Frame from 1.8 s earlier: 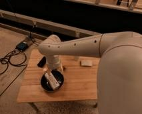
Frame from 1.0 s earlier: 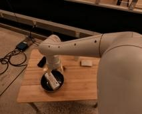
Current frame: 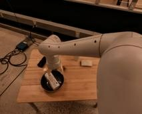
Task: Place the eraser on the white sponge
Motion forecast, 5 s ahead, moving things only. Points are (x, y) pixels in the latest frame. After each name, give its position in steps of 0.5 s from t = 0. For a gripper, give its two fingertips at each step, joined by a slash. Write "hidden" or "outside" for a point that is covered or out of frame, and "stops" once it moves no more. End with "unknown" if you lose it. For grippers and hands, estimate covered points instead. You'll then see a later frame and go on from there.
robot's right gripper: (50, 75)/(63, 74) (50, 75)/(63, 74) (50, 75)/(63, 74) (46, 74)/(59, 72) (39, 71)/(51, 68) (36, 69)/(47, 66) (34, 67)/(45, 65) (33, 66)/(44, 64) (33, 65)/(44, 63) (33, 65)/(44, 62) (35, 65)/(46, 62)

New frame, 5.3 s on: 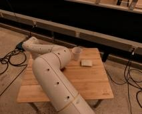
robot's right gripper: (36, 65)/(46, 62) (38, 66)/(47, 63) (41, 66)/(51, 63) (46, 65)/(56, 62) (48, 64)/(58, 62) (44, 67)/(53, 62) (43, 67)/(51, 61) (43, 65)/(51, 59) (44, 64)/(52, 58) (45, 64)/(52, 58) (47, 63)/(51, 60)

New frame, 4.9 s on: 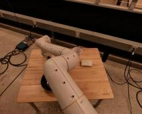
black eraser: (49, 61) (50, 59) (54, 57) (62, 60) (70, 64) (76, 65) (79, 65) (82, 64) (86, 63) stops
robot's right gripper: (46, 63)/(51, 59) (49, 60)/(50, 59) (52, 58)/(53, 58) (59, 61)/(60, 61) (69, 65)/(70, 64) (75, 65)/(76, 65) (79, 65)/(79, 65) (82, 64)/(83, 64) (86, 63)/(86, 63) (84, 63)/(90, 63) (79, 62)/(92, 63)

